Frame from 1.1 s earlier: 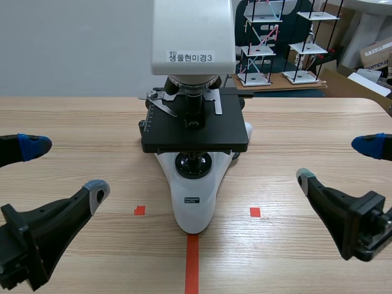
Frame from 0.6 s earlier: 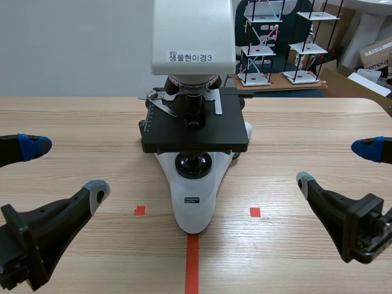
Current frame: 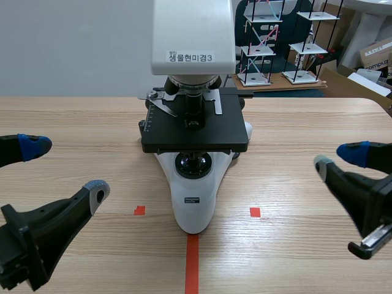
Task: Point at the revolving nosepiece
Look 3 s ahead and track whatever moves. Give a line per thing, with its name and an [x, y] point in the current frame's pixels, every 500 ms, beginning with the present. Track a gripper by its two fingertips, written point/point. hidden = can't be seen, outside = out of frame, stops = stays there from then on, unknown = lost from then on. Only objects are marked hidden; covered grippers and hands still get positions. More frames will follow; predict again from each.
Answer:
robot's right gripper: [323, 165]/[345, 151] [323, 88]/[324, 88] [292, 82]/[292, 82] [258, 74]/[258, 74] [252, 78]/[252, 78] stops

